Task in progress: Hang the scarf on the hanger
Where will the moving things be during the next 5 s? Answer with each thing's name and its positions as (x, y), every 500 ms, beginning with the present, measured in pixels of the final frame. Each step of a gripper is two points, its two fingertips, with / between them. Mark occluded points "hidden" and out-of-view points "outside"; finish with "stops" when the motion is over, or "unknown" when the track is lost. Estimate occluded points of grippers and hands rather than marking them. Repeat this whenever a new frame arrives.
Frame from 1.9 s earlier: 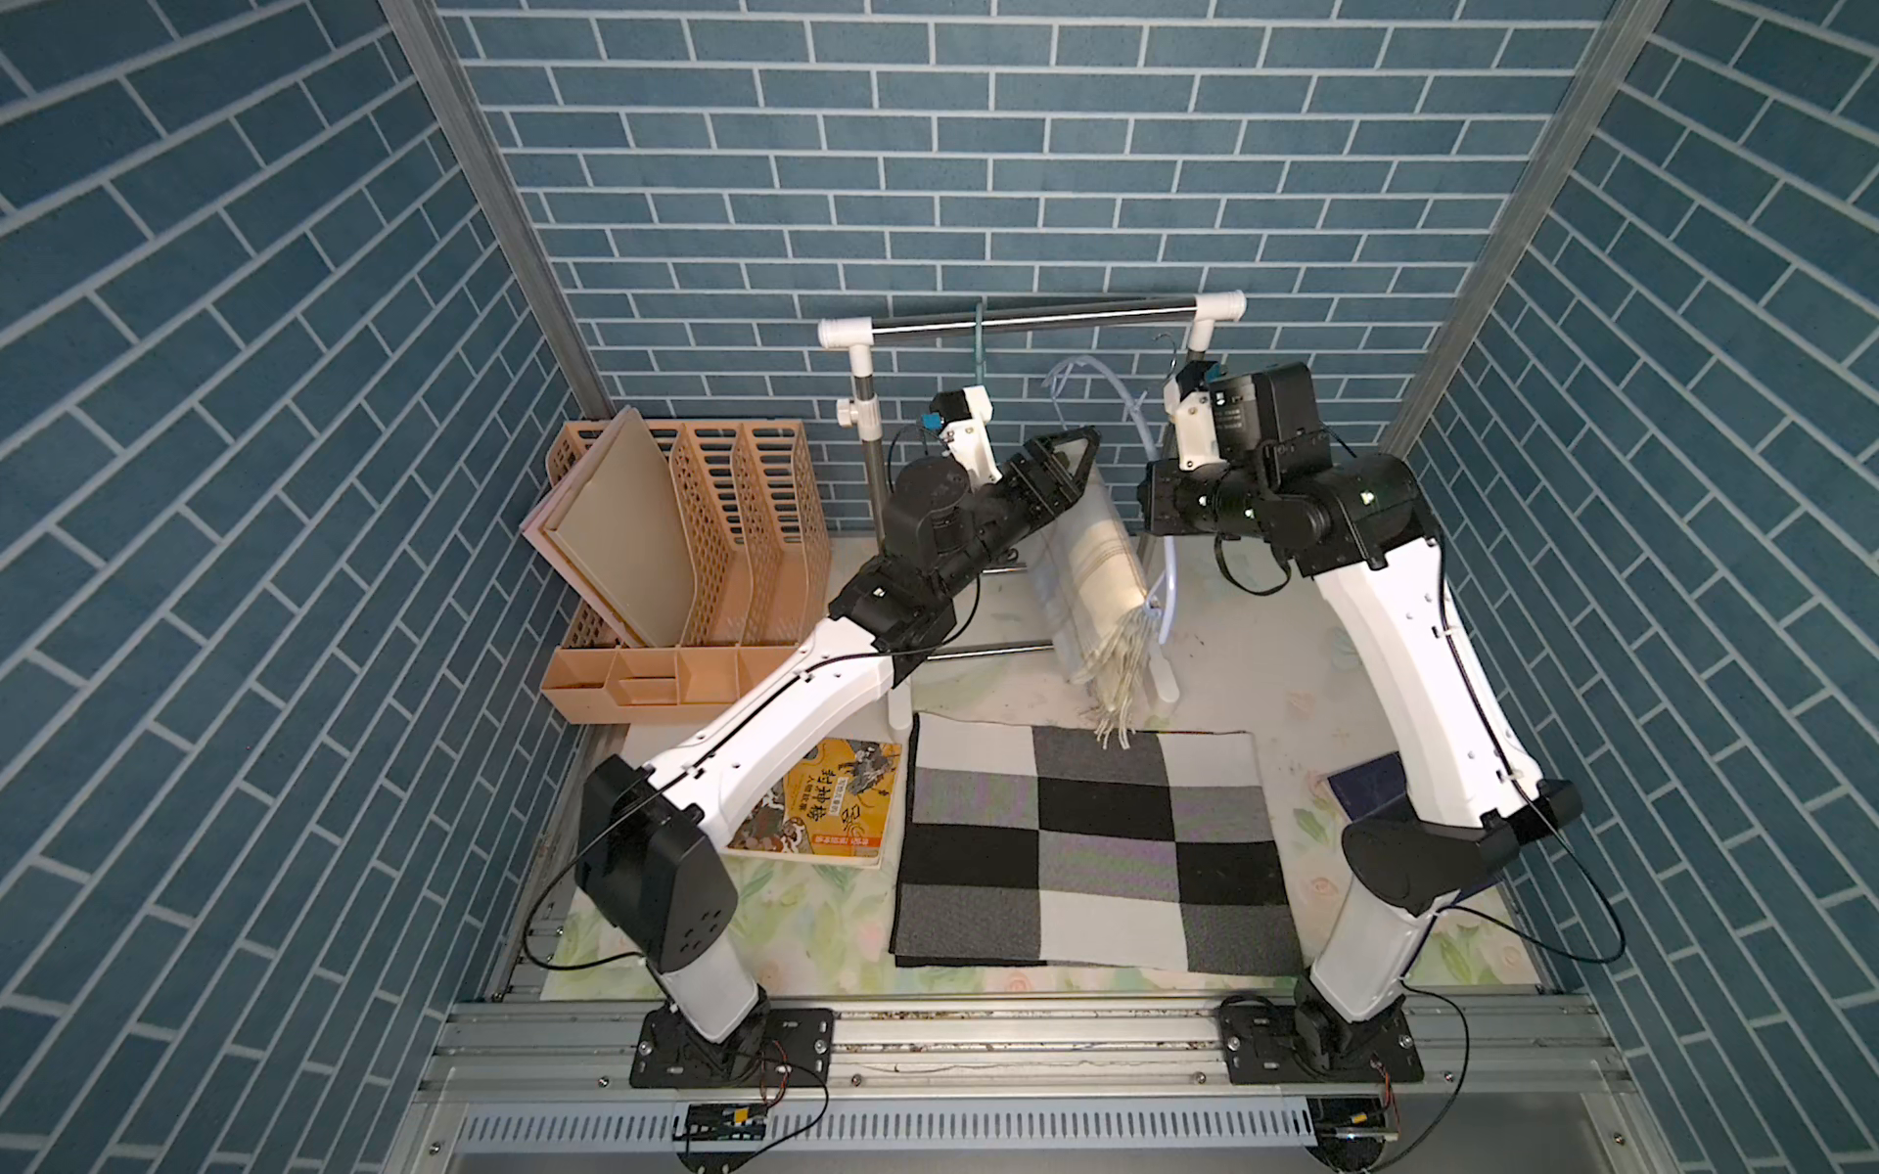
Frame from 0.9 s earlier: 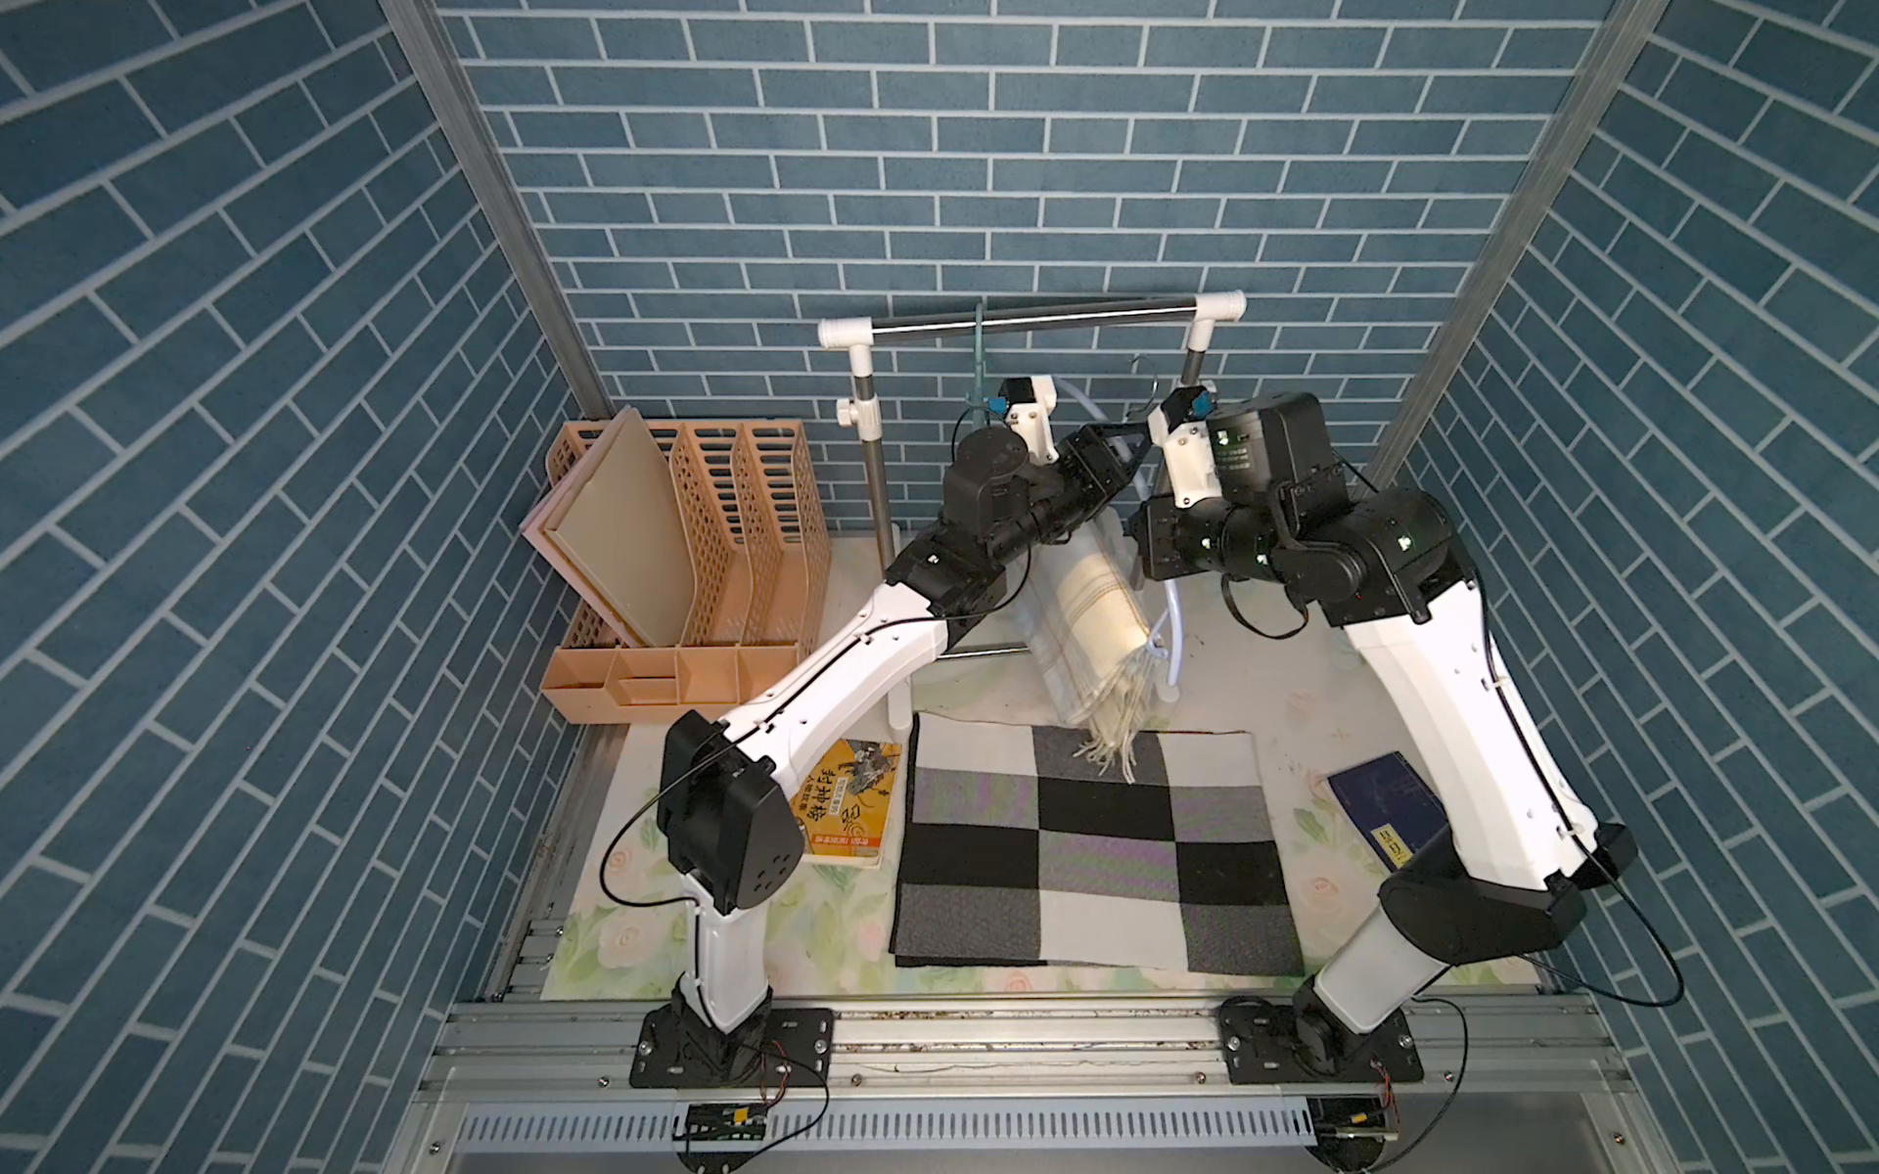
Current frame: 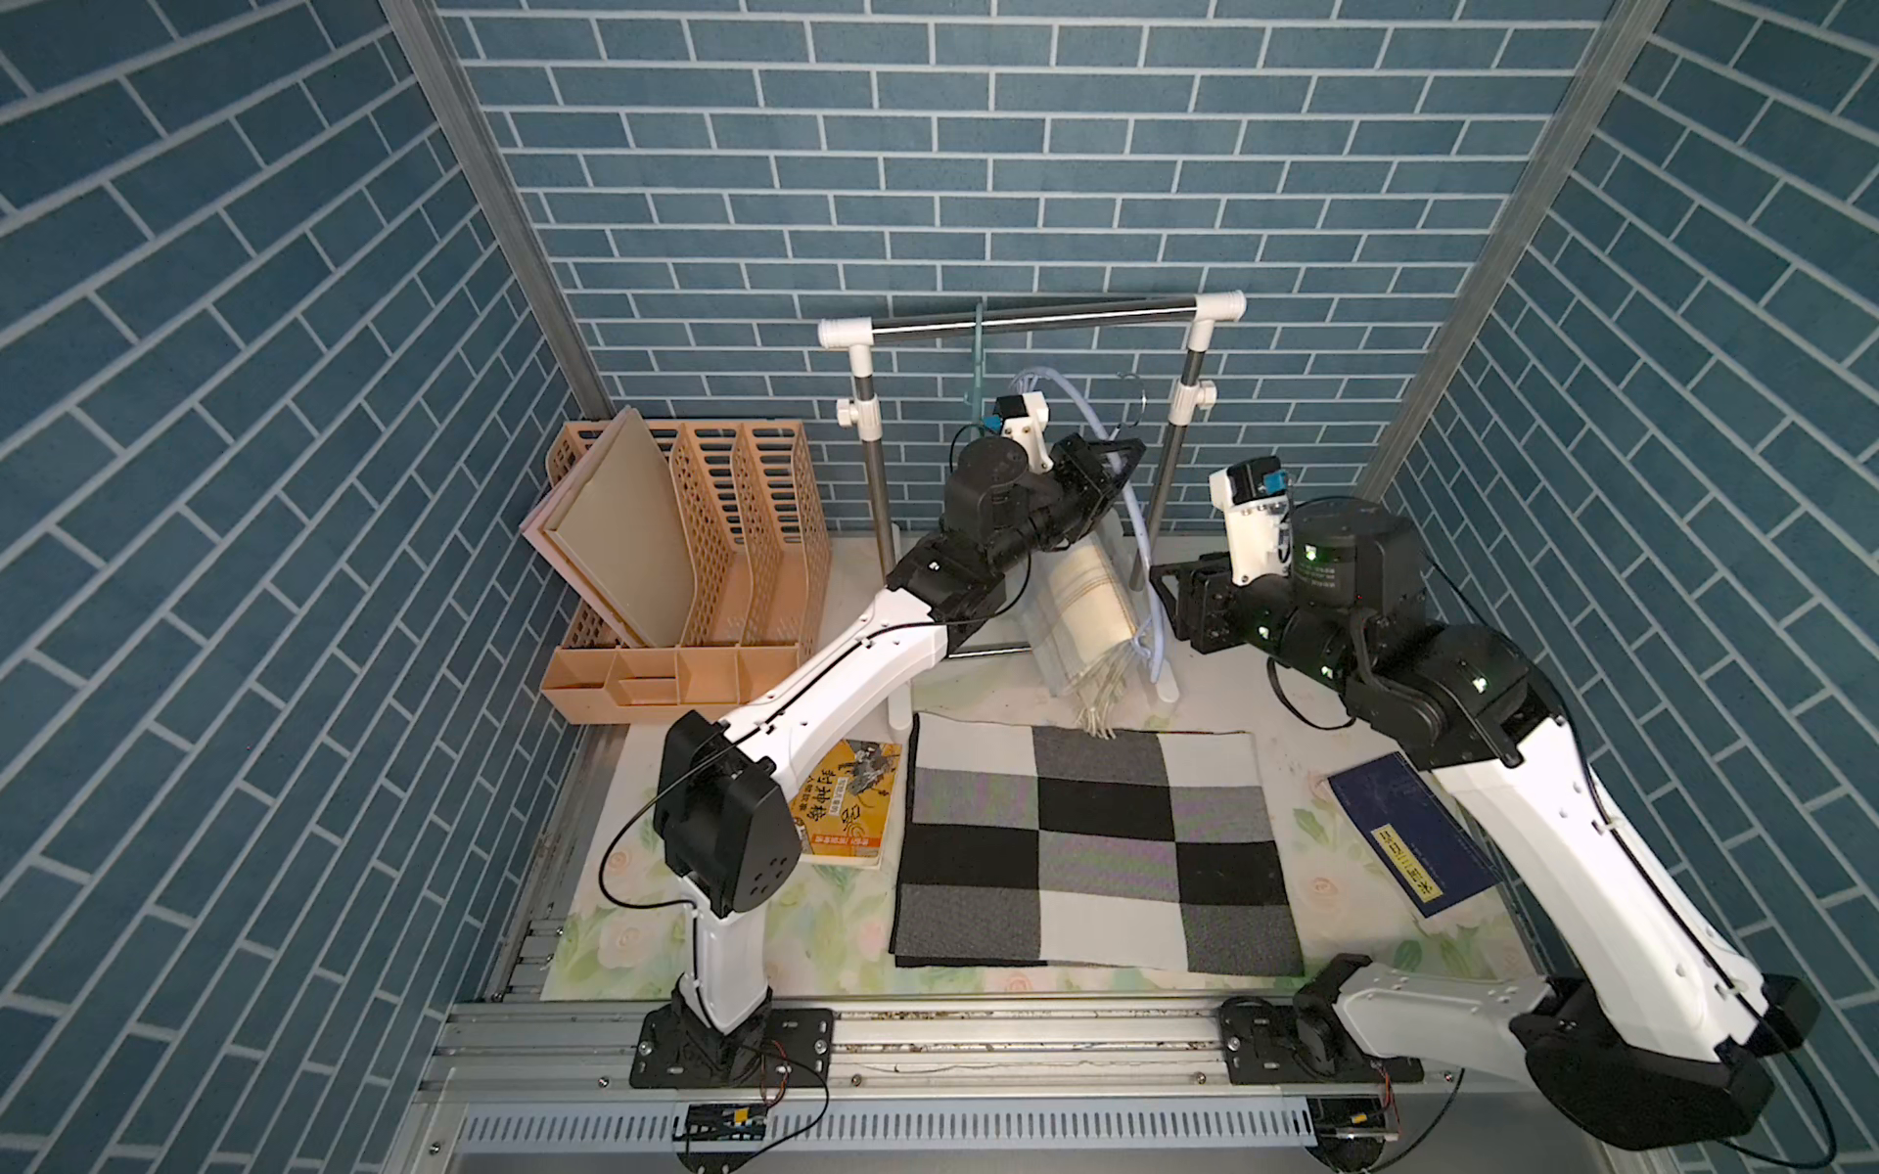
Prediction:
cream plaid fringed scarf: (1083, 610) (1092, 613) (1089, 613) (1089, 619) (1110, 616) (1116, 575) (1098, 552) (1099, 546) (1101, 541) (1119, 531) (1113, 529)
light blue hanger: (1110, 496) (1116, 502) (1116, 499) (1119, 505) (1142, 505) (1154, 458) (1139, 446) stops
robot's left gripper: (1138, 447)/(1141, 442) (1141, 444)/(1143, 440) (1142, 440)/(1144, 435) (1141, 444)/(1150, 423) (1142, 454)/(1158, 421) (1124, 459)/(1145, 426) (1041, 467)/(1075, 444) (895, 551)/(941, 542) (887, 600)/(937, 591) (877, 624)/(929, 615) (864, 703)/(915, 692)
robot's right gripper: (1150, 572)/(1198, 562) (1146, 635)/(1195, 622) (1133, 610)/(1152, 605) (1143, 604)/(1151, 602) (1154, 603)/(1163, 601) (1165, 563)/(1174, 562) (1149, 528)/(1159, 527) (1151, 490)/(1161, 490) (1147, 504)/(1158, 504) (1159, 488)/(1213, 492) (1184, 652)/(1226, 650)

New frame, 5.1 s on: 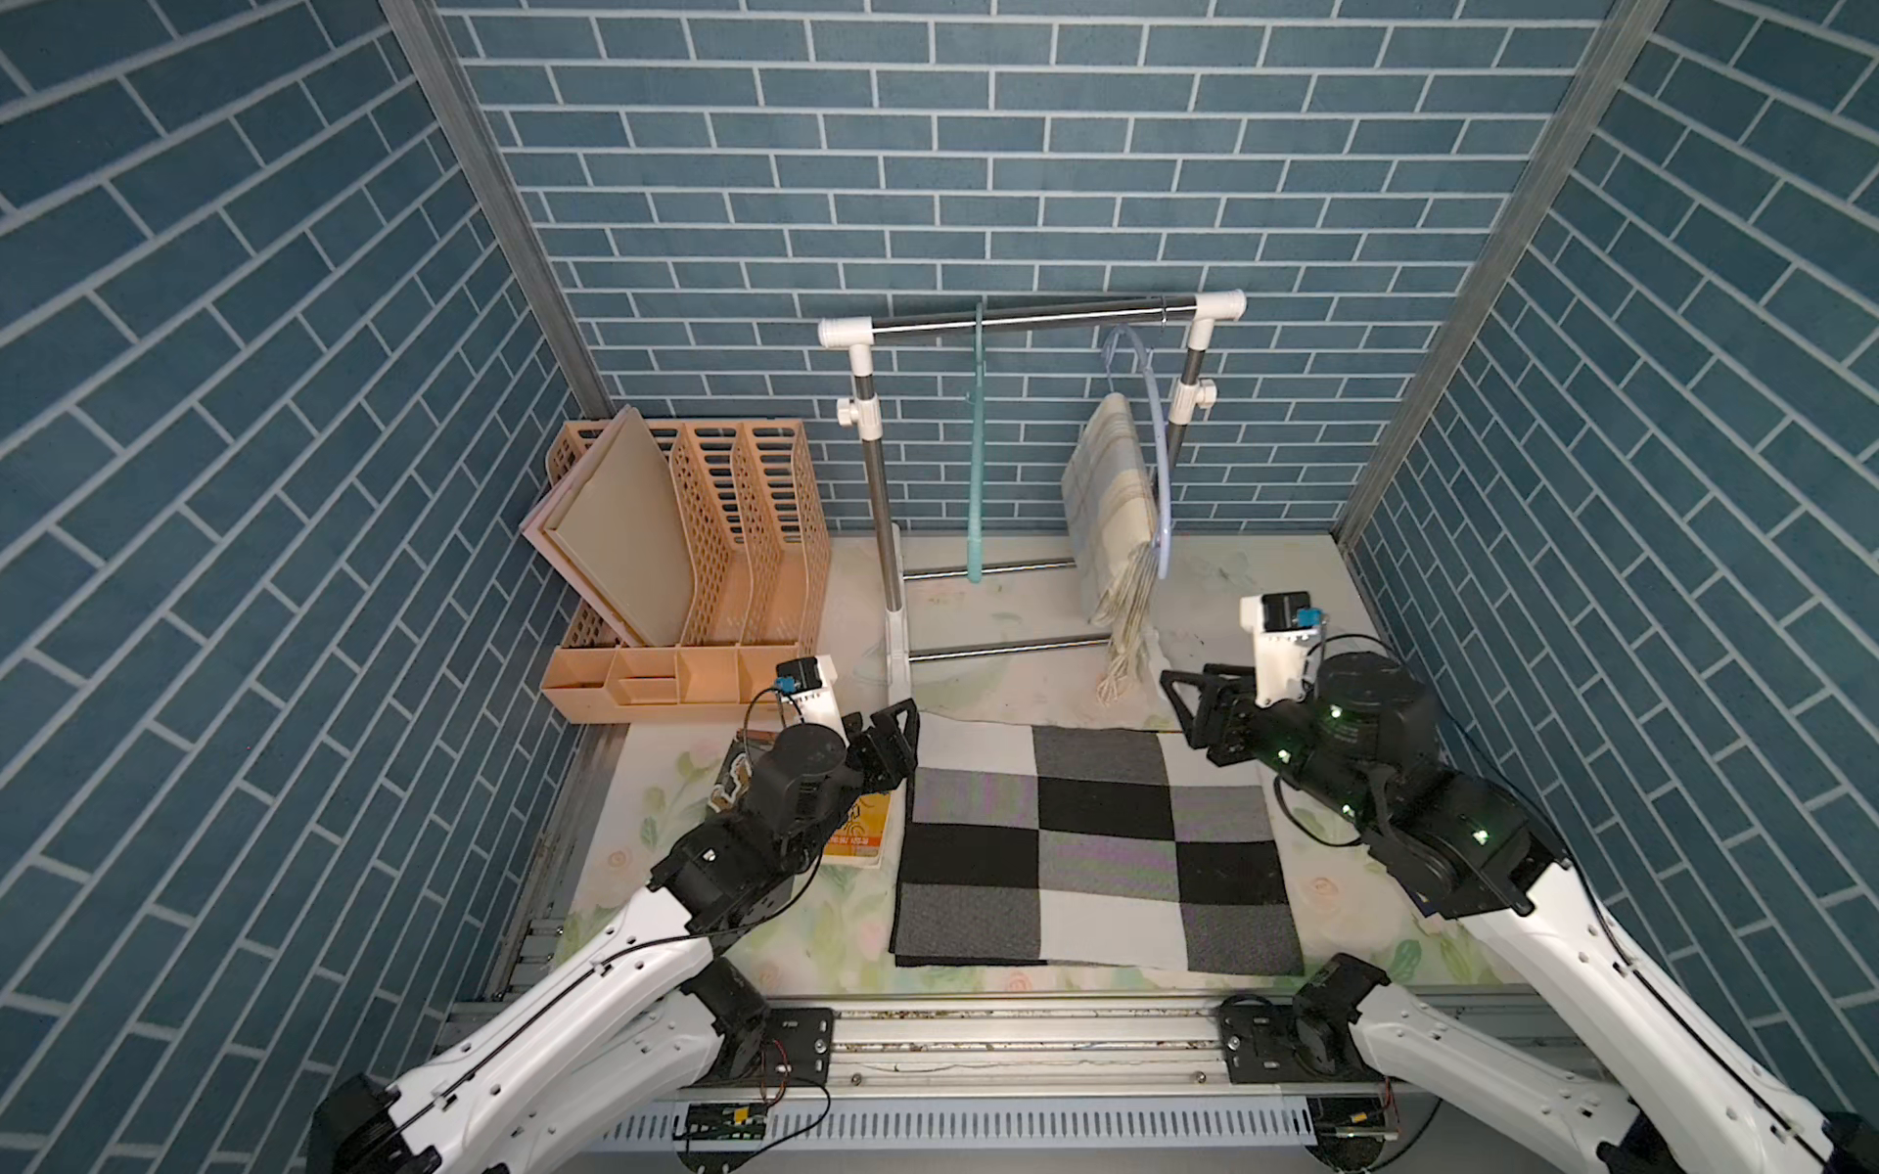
teal hanger: (978, 440) (978, 440) (978, 440) (990, 441) (1004, 437) (1064, 527) (1076, 631) (1088, 735) (1089, 763) stops
robot's left gripper: (863, 717)/(914, 706) (862, 769)/(912, 757) (869, 786)/(916, 773) (878, 786)/(924, 773) (878, 784)/(924, 772) (883, 759)/(928, 746) (930, 781)/(955, 782) (1020, 733)/(1049, 731) (1075, 698)/(1132, 690) (1086, 690)/(1144, 683) (1106, 695)/(1138, 693)
robot's right gripper: (1161, 675)/(1202, 670) (997, 601)/(1051, 593) (949, 475)/(1004, 477) (983, 479)/(992, 480) (995, 468)/(1005, 468) (1094, 601)/(1103, 598) (1124, 770)/(1131, 769) (1108, 800)/(1115, 799) (1105, 814)/(1113, 813) stops

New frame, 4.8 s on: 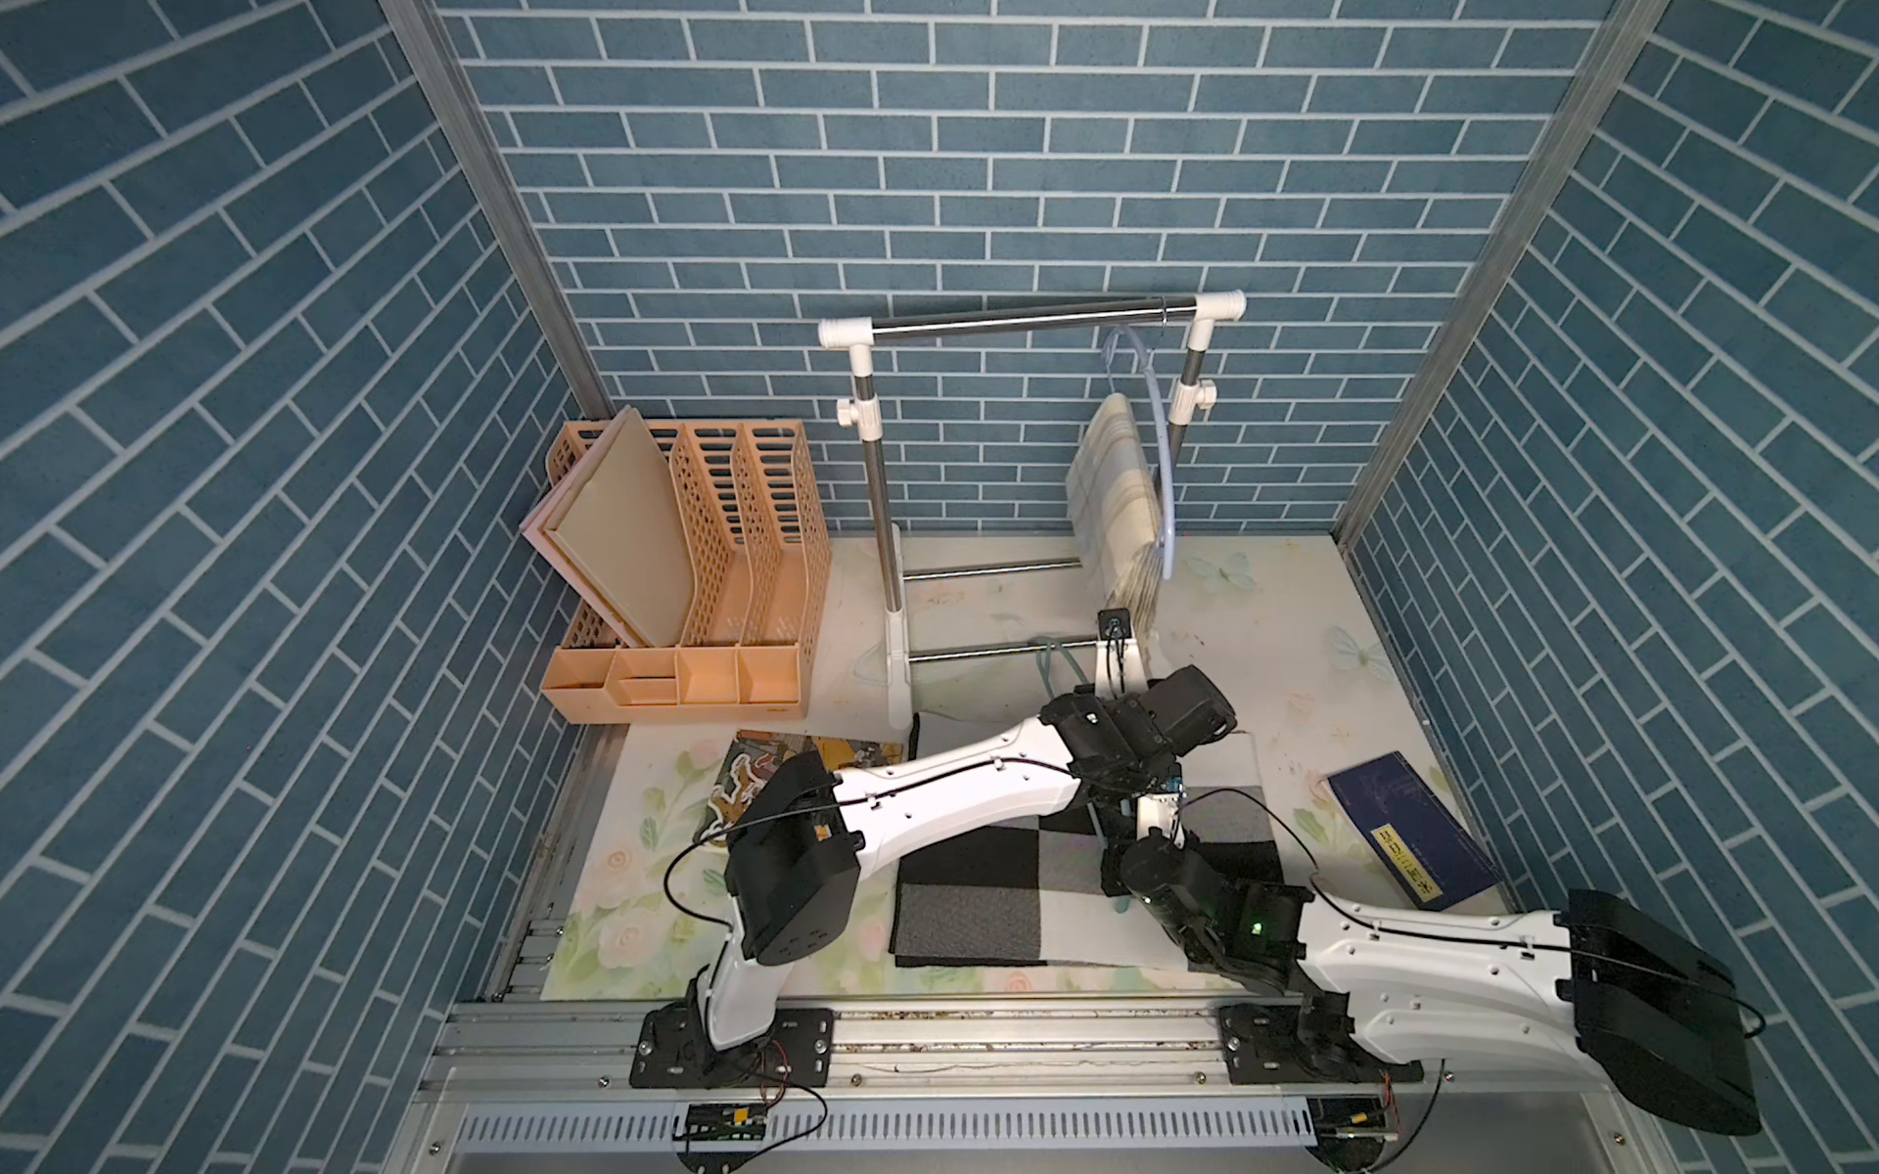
teal hanger: (1092, 769) (1092, 769) (1083, 769) (1054, 791) (1099, 824) (1127, 837) (1140, 847) (1124, 853) (1113, 854) (1104, 852) (1097, 856)
black and grey checkered scarf: (1092, 845) (1092, 845) (1092, 845) (1092, 845) (1092, 845) (1092, 845) (1092, 845) (1092, 845) (1081, 845) (1060, 845) (1041, 842)
robot's left gripper: (1101, 691)/(1149, 688) (1115, 689)/(1122, 689) (1084, 674)/(1091, 674) (1055, 708)/(1062, 710) (1086, 750)/(1092, 752) (1122, 766)/(1129, 767) (1125, 768)/(1132, 768) (1099, 784)/(1106, 784) (1086, 786)/(1093, 786) (1072, 785)/(1079, 785) (1070, 791)/(1076, 791)
robot's right gripper: (1104, 815)/(1112, 815) (1102, 814)/(1110, 813) (1073, 826)/(1125, 813) (1144, 783)/(1198, 786) (1261, 791)/(1307, 823) (1257, 798)/(1295, 825) (1253, 809)/(1279, 827) (1254, 807)/(1256, 808) (1197, 779)/(1199, 780) (1124, 805)/(1125, 806) (1084, 778)/(1085, 779)

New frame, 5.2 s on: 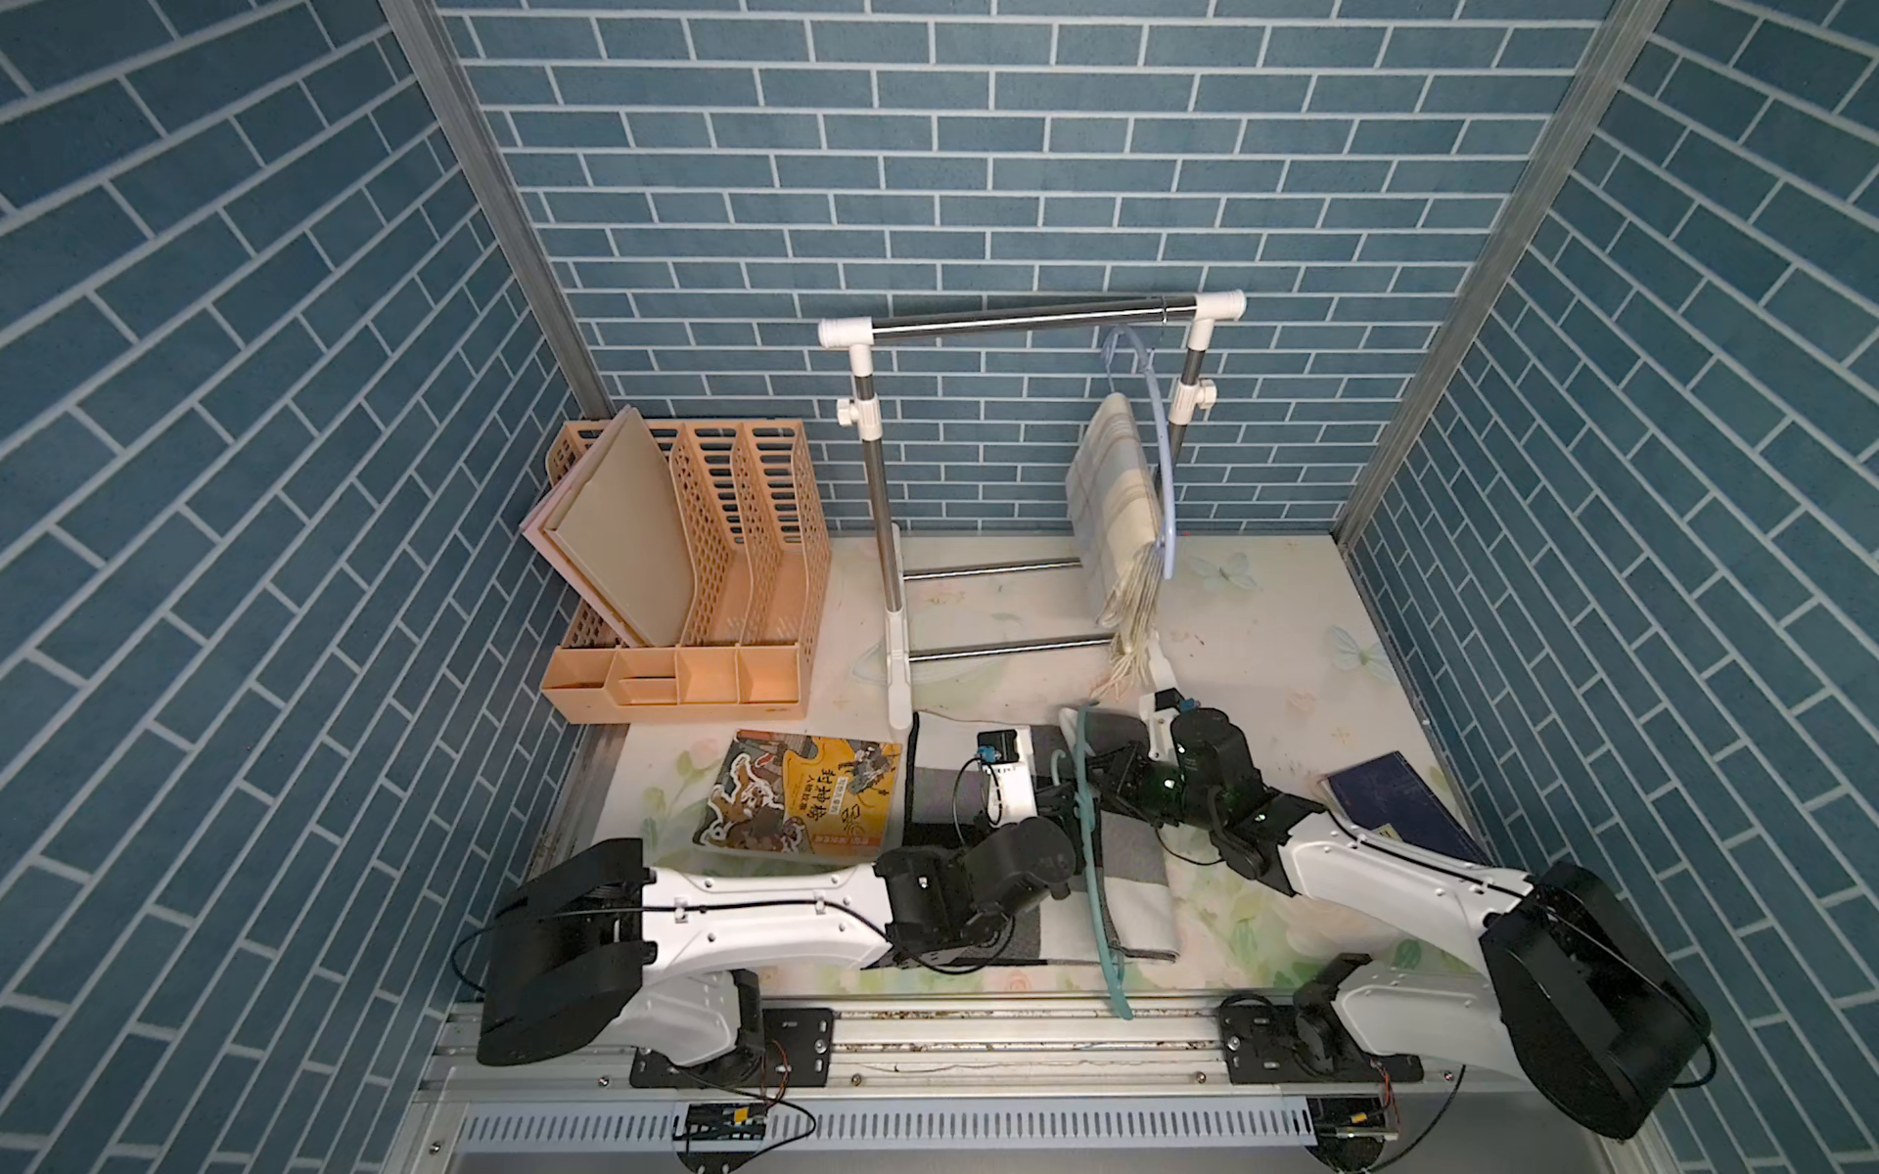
teal hanger: (1095, 860) (1084, 871) (1082, 867) (1081, 862) (1104, 855) (1122, 847) (1131, 844) (1140, 841) (1145, 840) stops
robot's left gripper: (1066, 792)/(1073, 792) (1053, 799)/(1059, 798) (1045, 798)/(1051, 798) (1040, 796)/(1046, 796) (1085, 773)/(1092, 773) (1107, 769)/(1114, 769) (1109, 771)/(1116, 770) (1084, 778)/(1138, 776) (1008, 769)/(1077, 760) (1035, 804)/(1085, 799) (1065, 819)/(1086, 816)
robot's right gripper: (1078, 766)/(1079, 767) (1059, 779)/(1060, 780) (1045, 778)/(1054, 785) (1057, 782)/(1076, 795) (1115, 798)/(1141, 804) (1106, 847)/(1135, 842) (1099, 844)/(1123, 841) (1116, 841)/(1123, 841) (1123, 849)/(1141, 849) (1137, 854)/(1158, 853) (1139, 852)/(1158, 851)

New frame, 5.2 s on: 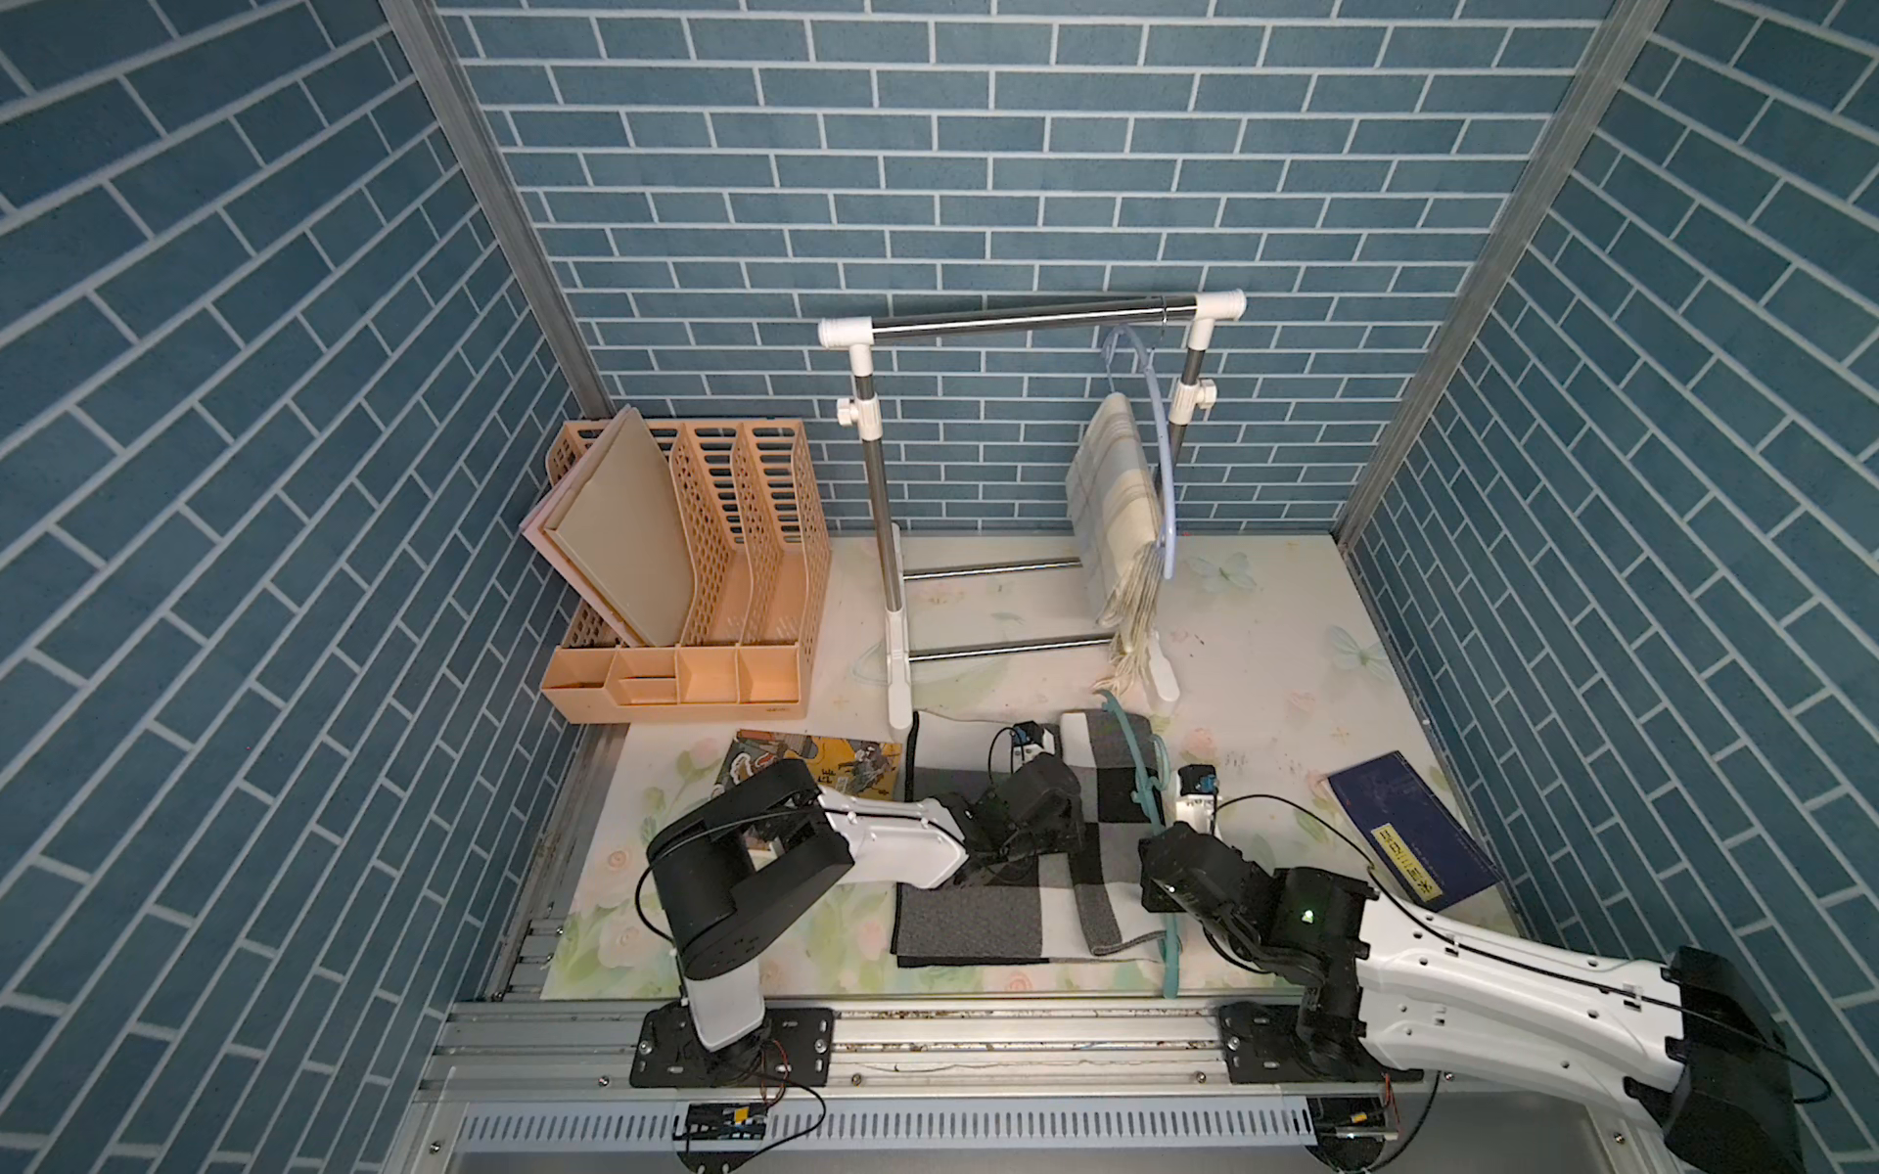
teal hanger: (1157, 839) (1166, 839) (1146, 830) (1117, 828) (1101, 824) (1096, 822) stops
robot's left gripper: (1074, 815)/(1078, 815) (1070, 800)/(1073, 799) (1010, 785)/(1013, 784) (956, 768)/(960, 768) (926, 773)/(929, 773) (887, 798)/(955, 791) (927, 858)/(983, 855) (961, 867)/(975, 866) (954, 861)/(959, 860) (931, 895)/(936, 895) (903, 836)/(963, 834)
robot's right gripper: (1140, 846)/(1159, 847) (1150, 842)/(1158, 843) (1136, 833)/(1142, 834) (1100, 827)/(1107, 827) (1087, 826)/(1093, 827) (1081, 826)/(1088, 827) (1077, 827)/(1083, 827) stops

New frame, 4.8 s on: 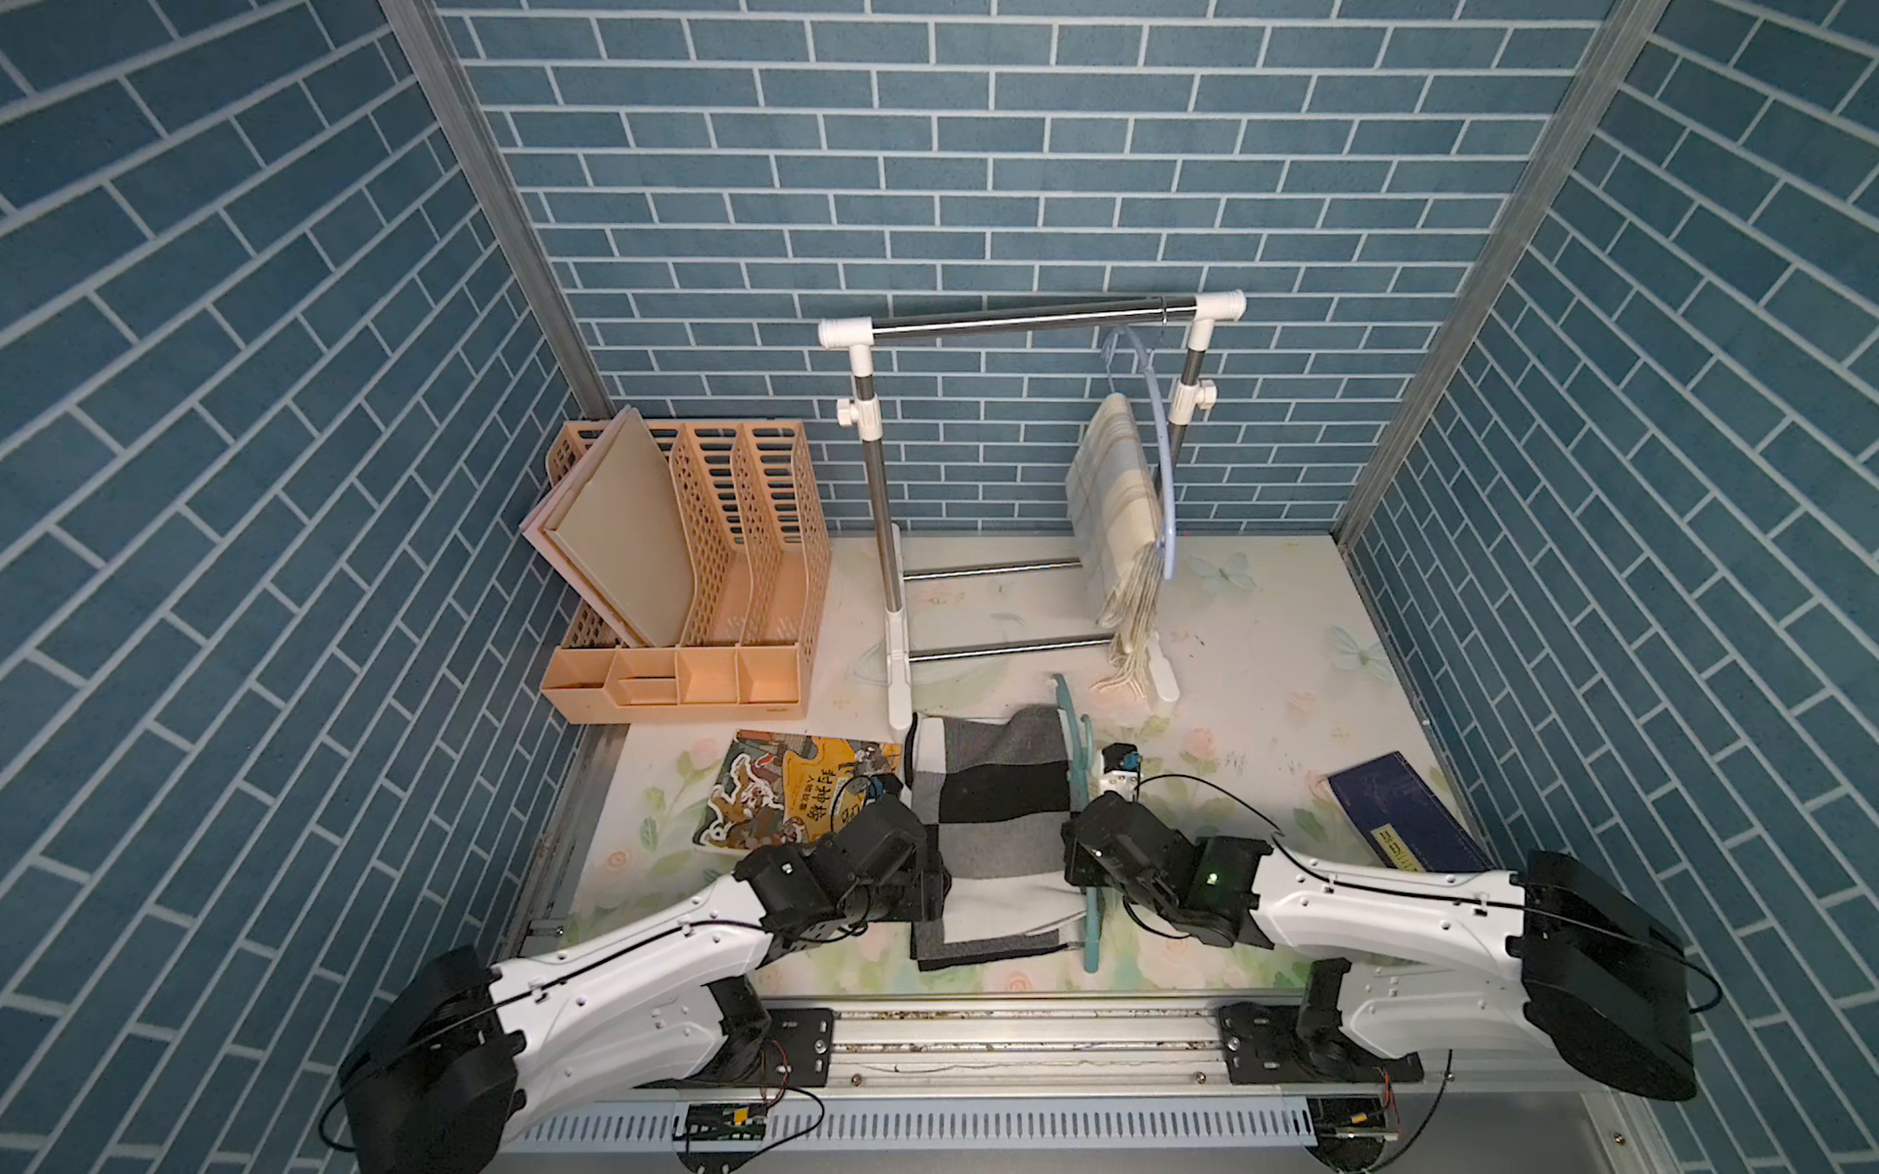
robot's left gripper: (898, 886)/(950, 885) (897, 789)/(951, 779) (918, 754)/(960, 747) (915, 750)/(960, 744) (920, 744)/(957, 741) (933, 711)/(938, 711) (923, 733)/(930, 733) (914, 717)/(964, 712) (1000, 863)/(1040, 874) (991, 871)/(1026, 878) (990, 871)/(1024, 877)
robot's right gripper: (1063, 829)/(1074, 830) (1067, 834)/(1081, 834) (1067, 834)/(1081, 834) (1069, 834)/(1082, 834) (1070, 833)/(1083, 834) (1075, 832)/(1088, 832) (1079, 833)/(1095, 833) (1097, 839)/(1119, 841) (1131, 869)/(1143, 870) (1131, 878)/(1144, 880) (1111, 867)/(1127, 870)

